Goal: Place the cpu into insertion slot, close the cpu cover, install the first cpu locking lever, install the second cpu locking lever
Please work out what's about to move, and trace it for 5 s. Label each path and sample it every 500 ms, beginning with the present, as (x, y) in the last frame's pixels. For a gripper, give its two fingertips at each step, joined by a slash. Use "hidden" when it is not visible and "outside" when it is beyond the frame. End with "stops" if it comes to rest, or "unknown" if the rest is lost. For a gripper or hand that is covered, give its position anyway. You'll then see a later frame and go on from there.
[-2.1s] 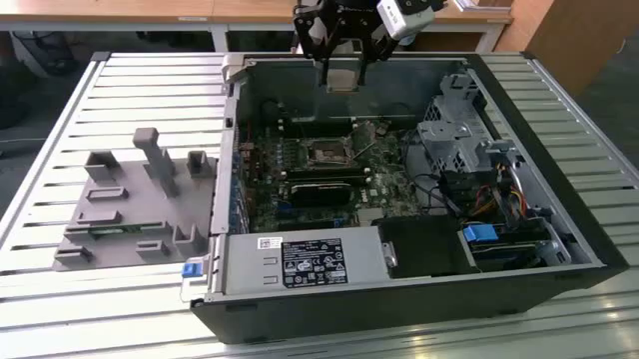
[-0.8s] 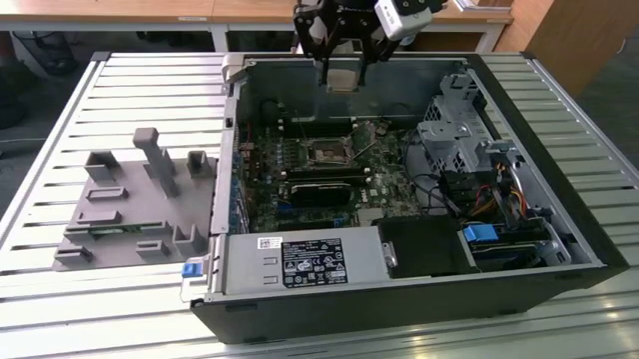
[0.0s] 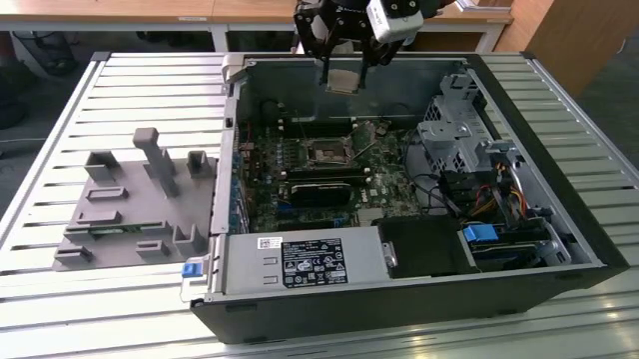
gripper: (359, 86)/(328, 82) (360, 88)/(329, 82) (361, 89)/(330, 81) (361, 91)/(332, 81) (362, 92)/(333, 82) (362, 94)/(335, 82) (362, 95)/(336, 82) (362, 97)/(338, 82) (362, 99)/(340, 83) stops

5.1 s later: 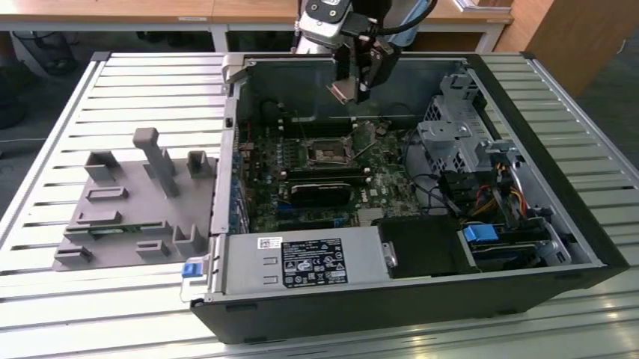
square silver CPU: (345, 90) (345, 91) (345, 92) (345, 93) (345, 95) (345, 99) (344, 102) (343, 105) (341, 108) (340, 111) (338, 114)
gripper: (361, 102)/(344, 84) (360, 104)/(345, 85) (360, 105)/(347, 86) (359, 107)/(348, 87) (357, 109)/(348, 89) (355, 112)/(347, 93) (353, 117)/(348, 97) (352, 119)/(347, 100) (350, 122)/(345, 102) (349, 126)/(344, 106) (348, 127)/(343, 108)

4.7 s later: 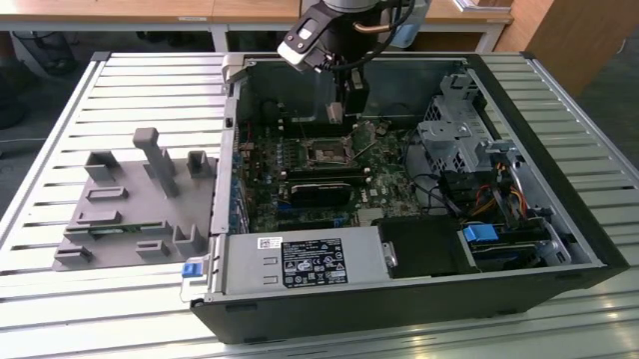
square silver CPU: (339, 113) (337, 116) (336, 118) (335, 122) (335, 123) (335, 123) (335, 124) (334, 126) stops
gripper: (349, 126)/(343, 107) (347, 129)/(342, 110) (346, 132)/(340, 113) (345, 135)/(339, 116) (345, 136)/(339, 117) (345, 137)/(339, 118) (345, 138)/(339, 119) (344, 138)/(339, 119) (344, 140)/(339, 121) (343, 142)/(338, 123) (343, 145)/(337, 126)

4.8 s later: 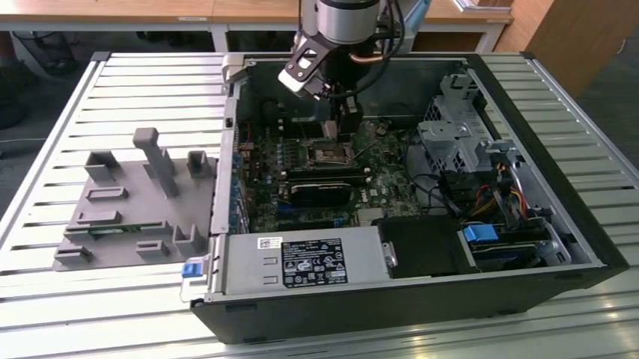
square silver CPU: (333, 130) (333, 131) (333, 133) (333, 134) (333, 135) (333, 136) (332, 137) (332, 139) (331, 141) stops
gripper: (343, 144)/(337, 125) (342, 146)/(337, 127) (342, 147)/(337, 128) (342, 148)/(337, 129) (342, 148)/(337, 130) (341, 149)/(337, 131) (341, 151)/(336, 133) (340, 153)/(335, 135) (338, 154)/(334, 136) stops

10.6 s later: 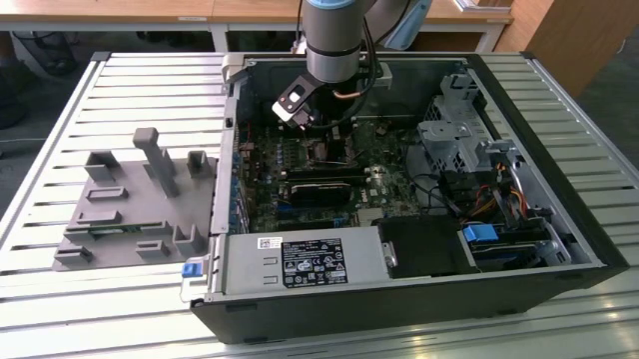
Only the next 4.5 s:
gripper: (332, 165)/(329, 145) (332, 165)/(329, 145) (332, 164)/(329, 144) (332, 161)/(329, 141) (332, 158)/(329, 144) (331, 154)/(330, 148) (331, 151)/(331, 150) stops

